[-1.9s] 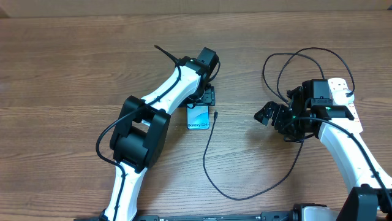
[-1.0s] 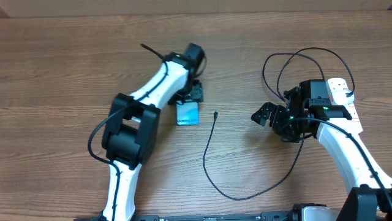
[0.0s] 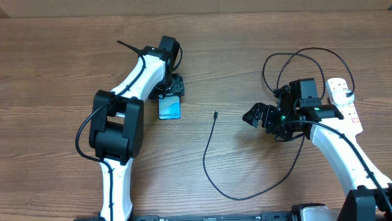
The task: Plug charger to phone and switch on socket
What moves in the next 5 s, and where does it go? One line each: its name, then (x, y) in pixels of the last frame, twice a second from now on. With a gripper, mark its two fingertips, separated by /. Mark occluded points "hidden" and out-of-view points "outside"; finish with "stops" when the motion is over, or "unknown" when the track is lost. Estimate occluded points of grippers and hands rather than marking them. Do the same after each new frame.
Galaxy smartphone with blue screen: (169, 99) (170, 99) (171, 99) (174, 100) (180, 102) (183, 104) (184, 105) (186, 106) (185, 106) stops
robot's left gripper: (159, 97)/(178, 95) (157, 98)/(183, 94) (161, 98)/(181, 95) (165, 99)/(183, 98) (173, 100)/(191, 99) (175, 102)/(193, 102) (176, 104)/(196, 103) (176, 103)/(199, 100) (175, 101)/(196, 101) (171, 102)/(193, 102) (171, 102)/(192, 101)
robot's right gripper: (245, 118)/(268, 128) (245, 118)/(268, 128) (245, 118)/(268, 127) (242, 118)/(263, 128) (230, 119)/(250, 126) (193, 115)/(213, 116) (181, 115)/(201, 115) (201, 106)/(222, 115) (201, 105)/(221, 113) (201, 105)/(220, 113) (198, 108)/(217, 115)

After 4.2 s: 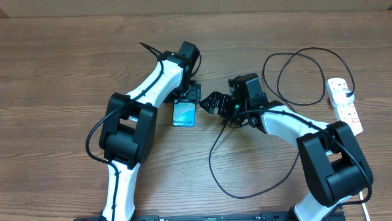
Galaxy smartphone with blue screen: (184, 106) (183, 106) (182, 106) (182, 106) (184, 106) (187, 108) (187, 109) (195, 104) (200, 92) (199, 86) (196, 85)
robot's left gripper: (175, 101)/(195, 101) (172, 102)/(192, 102) (171, 102)/(190, 101) (173, 102)/(190, 101) (176, 103)/(193, 101) (179, 105)/(196, 102) (178, 105)/(202, 101) (193, 105)/(209, 98) (207, 90)/(209, 84) (207, 85)/(208, 82) (206, 84)/(207, 81)
robot's right gripper: (201, 105)/(221, 113) (200, 106)/(219, 114) (198, 108)/(217, 115) (197, 107)/(216, 115) (183, 115)/(202, 118) (180, 111)/(191, 113) (186, 113)/(186, 114) (197, 109)/(197, 109) (200, 97)/(200, 97) (198, 92)/(198, 92) (195, 92)/(195, 92)

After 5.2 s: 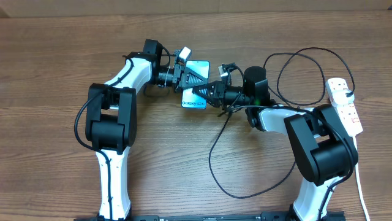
Galaxy smartphone with blue screen: (195, 85) (197, 87) (173, 87) (152, 86) (153, 92) (169, 105) (169, 107) stops
robot's left gripper: (206, 83)/(206, 82) (208, 84)/(208, 84) (192, 88)/(192, 88) (152, 74)/(152, 74) (167, 89)/(167, 89) (179, 108)/(179, 107) stops
robot's right gripper: (194, 93)/(194, 93) (188, 96)/(193, 104) (201, 87)/(206, 97) (221, 97)/(240, 111) (235, 100)/(246, 103) (241, 109)/(241, 109) (236, 117)/(240, 118) (232, 115)/(236, 117) (230, 114)/(234, 116) (232, 116)/(233, 116) (252, 114)/(252, 114)

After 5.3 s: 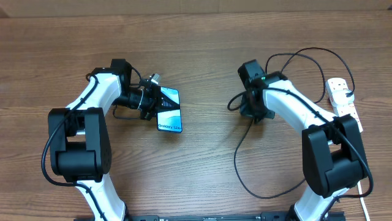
Galaxy smartphone with blue screen: (169, 109) (169, 109) (169, 109) (169, 107) (170, 91) (173, 81) (177, 71) (187, 67) (197, 68) stops
black charger cable: (294, 117) (295, 118) (295, 118) (295, 118) (292, 118) (287, 117) (281, 116) (280, 115) (279, 114) (278, 112) (278, 111)
robot's left gripper: (177, 108)/(177, 107) (177, 107)/(177, 107) (177, 107)/(177, 107) (177, 105)/(177, 104) (180, 86)/(180, 86) (180, 73)/(180, 73) (190, 68)/(190, 67) (200, 65)/(200, 64) (209, 66)/(209, 65) (210, 66)/(210, 66) (210, 62)/(210, 62)
robot's right gripper: (255, 114)/(255, 114) (252, 120)/(258, 121) (254, 121)/(254, 121) (254, 121)/(254, 121) (236, 116)/(236, 116) (220, 122)/(220, 122) (204, 120)/(204, 120) (203, 115)/(203, 115) (203, 114)/(203, 114) (202, 107)/(202, 107) (201, 105)/(201, 105)

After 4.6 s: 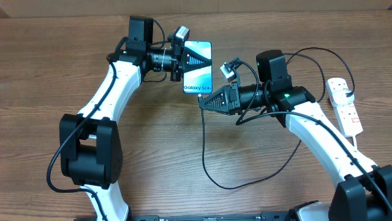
robot's right gripper: (201, 105)/(201, 105) (201, 105)/(201, 105) (201, 103)/(201, 103) (200, 101)/(200, 101) (200, 101)/(200, 101) (200, 100)/(200, 100) (203, 99)/(203, 99) stops

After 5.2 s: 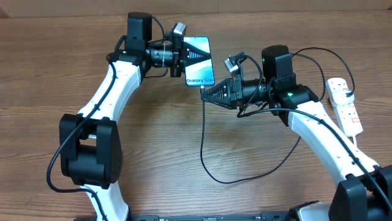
Galaxy smartphone with blue screen: (198, 61) (198, 60) (198, 59) (198, 58) (198, 58) (198, 60) (198, 61) (183, 61) (166, 67) (160, 90) (157, 90)
black charger cable: (277, 109) (276, 108) (273, 107) (272, 107) (272, 108) (270, 109) stops
robot's left gripper: (210, 60)/(210, 60) (210, 58)/(210, 58) (210, 57)/(210, 57) (210, 56)/(210, 56) (211, 57)/(211, 57) (211, 57)/(211, 57) (212, 61)/(212, 61) (200, 54)/(200, 54) (174, 64)/(174, 64) (167, 89)/(167, 89) (167, 91)/(167, 90)
robot's right gripper: (204, 97)/(204, 97) (203, 94)/(203, 94) (200, 94)/(200, 94) (200, 94)/(200, 94) (199, 95)/(199, 95) (198, 96)/(198, 96) (202, 82)/(209, 92) (205, 94)/(218, 106) (216, 85)/(236, 97) stops

